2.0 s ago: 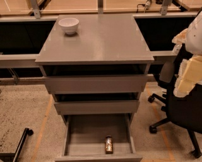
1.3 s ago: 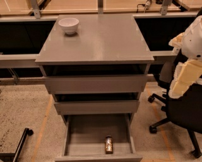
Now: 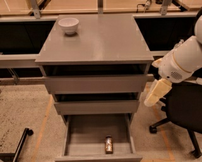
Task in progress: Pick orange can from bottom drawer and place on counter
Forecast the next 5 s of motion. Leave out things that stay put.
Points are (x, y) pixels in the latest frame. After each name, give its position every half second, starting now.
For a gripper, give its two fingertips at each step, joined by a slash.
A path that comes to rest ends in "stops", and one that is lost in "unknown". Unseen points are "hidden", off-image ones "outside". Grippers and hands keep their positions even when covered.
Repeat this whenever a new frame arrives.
white robot gripper with yellow fingers: (147, 104)/(152, 64) (137, 118)/(152, 80) (129, 124)/(151, 90) (122, 124)/(148, 97) (114, 121)/(143, 103) (112, 122)/(140, 106) (109, 122)/(137, 110) (110, 126)/(136, 121) (108, 131)/(134, 131) (108, 133)/(134, 134) (107, 134)/(131, 137)

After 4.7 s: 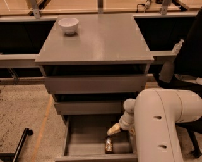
orange can: (109, 145) (109, 145) (109, 145) (109, 145) (109, 145) (109, 145) (109, 145) (107, 145) (106, 145) (108, 145) (111, 140)
white robot gripper with yellow fingers: (108, 133)/(134, 134) (106, 134)/(130, 139) (104, 135)/(126, 142) (101, 136)/(122, 144) (98, 137)/(118, 145) (95, 139)/(116, 146) (98, 142)/(115, 147) (101, 144)/(112, 148) (102, 145)/(110, 149) (103, 145)/(112, 149) (106, 140)/(114, 144)

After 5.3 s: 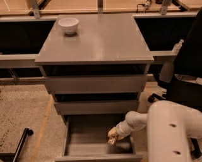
orange can: (114, 136) (117, 128) (123, 114) (130, 96) (132, 87) (130, 81) (126, 68) (121, 50) (118, 32) (121, 40) (121, 40)
white robot gripper with yellow fingers: (109, 135)/(116, 140) (112, 128)/(117, 130) (118, 114)/(121, 114) (125, 97)/(128, 93) (126, 89)/(129, 84) (124, 83)/(127, 78) (120, 72)/(123, 65) (115, 55)/(118, 48) (112, 37)/(115, 30) (115, 44)/(117, 37) (115, 44)/(117, 37)

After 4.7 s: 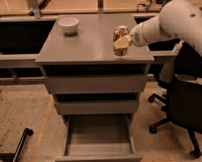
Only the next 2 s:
white robot gripper with yellow fingers: (114, 46)/(117, 38) (115, 44)/(117, 37) (115, 43)/(117, 35) (113, 43)/(117, 34) (107, 46)/(116, 32)

